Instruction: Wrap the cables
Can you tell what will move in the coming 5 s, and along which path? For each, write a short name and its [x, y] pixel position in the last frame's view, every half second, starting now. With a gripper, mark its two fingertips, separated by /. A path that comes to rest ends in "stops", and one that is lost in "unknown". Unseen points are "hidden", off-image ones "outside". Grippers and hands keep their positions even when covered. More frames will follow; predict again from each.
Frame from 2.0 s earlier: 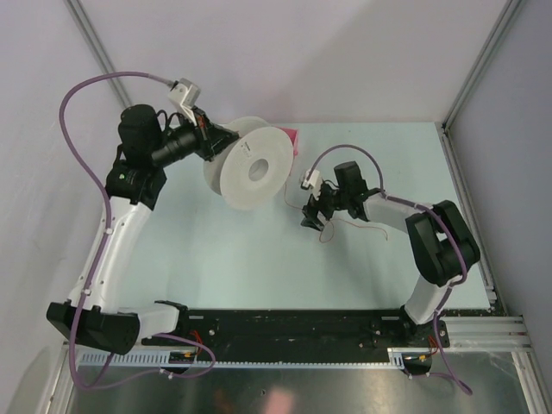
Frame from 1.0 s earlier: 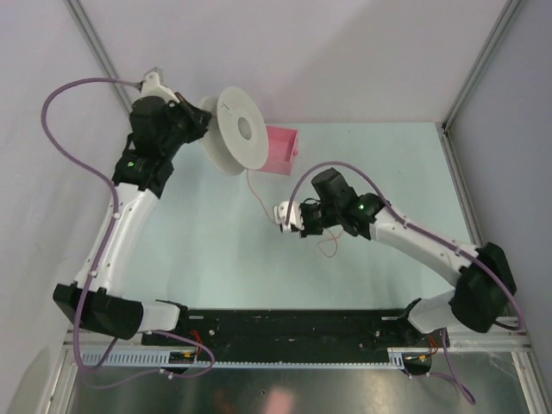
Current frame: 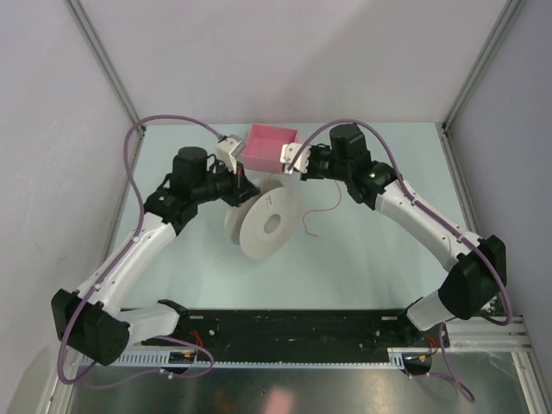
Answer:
white cable spool: [263, 218] [259, 172] [253, 144] [245, 115] [244, 103] [244, 98] [236, 90] [238, 121] [251, 172] [264, 202] [273, 216]
thin red cable: [316, 193] [309, 194] [282, 185] [268, 166] [274, 159] [273, 158] [271, 159] [270, 181] [269, 195] [270, 186] [280, 173]
robot's left gripper: [259, 190]/[259, 190] [246, 144]/[246, 144] [233, 111]/[233, 111] [216, 90]/[216, 90] [210, 82]/[210, 82] [209, 76]/[209, 76] [208, 72]/[208, 72] [199, 97]/[199, 97] [240, 159]/[240, 159] [256, 180]/[256, 180] [270, 193]/[270, 193]
robot's right gripper: [295, 158]/[295, 158] [299, 161]/[299, 161] [306, 179]/[318, 160] [303, 192]/[317, 176] [281, 197]/[298, 176] [267, 203]/[281, 181] [268, 192]/[268, 192] [275, 221]/[275, 221] [280, 218]/[280, 218] [286, 166]/[286, 166] [301, 135]/[301, 135]

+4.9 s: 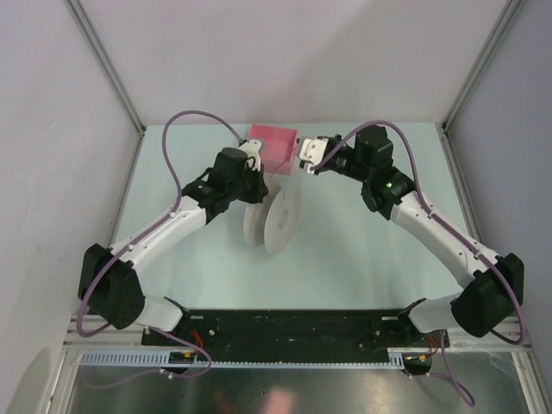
white cable spool: [272, 216] [281, 219] [272, 196] [267, 175] [268, 159] [270, 145] [272, 138] [272, 134] [268, 127] [263, 135] [265, 165]
thin red cable: [278, 173] [296, 174] [295, 161] [284, 166] [275, 181] [290, 170] [291, 164] [292, 159] [288, 158] [280, 170] [272, 183]
robot's left gripper: [267, 191]/[267, 191] [281, 193]/[281, 193] [258, 161]/[258, 161] [255, 147]/[255, 147] [253, 128]/[253, 128] [251, 114]/[251, 114] [250, 107]/[250, 107] [249, 105]/[249, 105] [243, 100]/[243, 100] [232, 111]/[232, 111] [248, 148]/[248, 148]
robot's right gripper: [297, 140]/[297, 140] [319, 123]/[319, 123] [327, 135]/[327, 135] [323, 163]/[330, 146] [315, 177]/[326, 149] [320, 182]/[335, 163] [305, 202]/[314, 179] [300, 202]/[302, 193] [299, 203]/[299, 203] [290, 215]/[290, 215] [277, 205]/[277, 205]

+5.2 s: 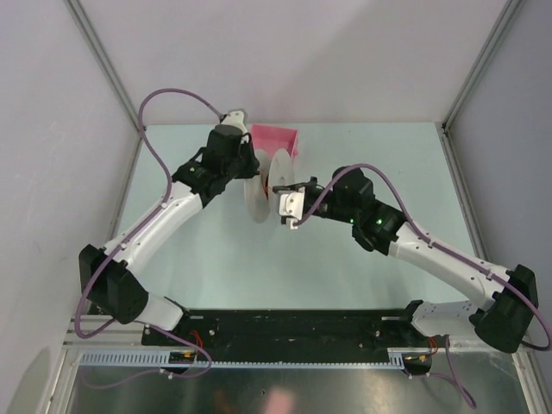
white cable spool: [269, 185] [273, 199] [276, 194] [278, 194] [292, 181] [318, 153] [339, 143] [341, 137] [335, 135] [332, 132] [332, 132]
thin red cable: [269, 187] [274, 188] [276, 188] [278, 190] [294, 180] [321, 156] [342, 146] [344, 141] [339, 140] stops
robot's left gripper: [257, 163]/[257, 163] [269, 176]/[269, 176] [266, 179]/[266, 179] [270, 183]/[270, 183] [289, 180]/[289, 180] [328, 153]/[328, 153] [350, 147]/[350, 147] [351, 143]/[351, 143] [343, 147]/[342, 148] [345, 151]/[342, 165] [347, 156]/[344, 172]
robot's right gripper: [273, 188]/[273, 188] [285, 167]/[285, 167] [299, 182]/[299, 182] [302, 185]/[302, 185] [314, 178]/[314, 178] [346, 154]/[346, 154] [363, 151]/[363, 151] [361, 143]/[361, 143] [351, 142]/[351, 142] [352, 134]/[352, 134] [352, 132]/[354, 134]

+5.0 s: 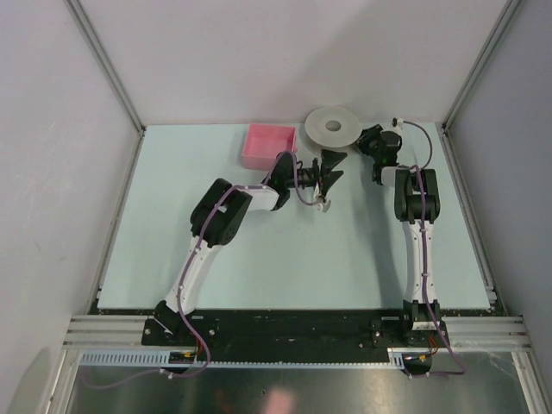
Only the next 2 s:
robot's left gripper: [346, 156]/[343, 172] [332, 164]/[329, 181] [319, 177]/[315, 198] [267, 122]/[281, 151] [198, 174]/[224, 179]
robot's right gripper: [352, 133]/[354, 135] [363, 144]/[365, 147] [364, 150]/[374, 159] [371, 132]/[394, 135] [372, 176]/[399, 172]

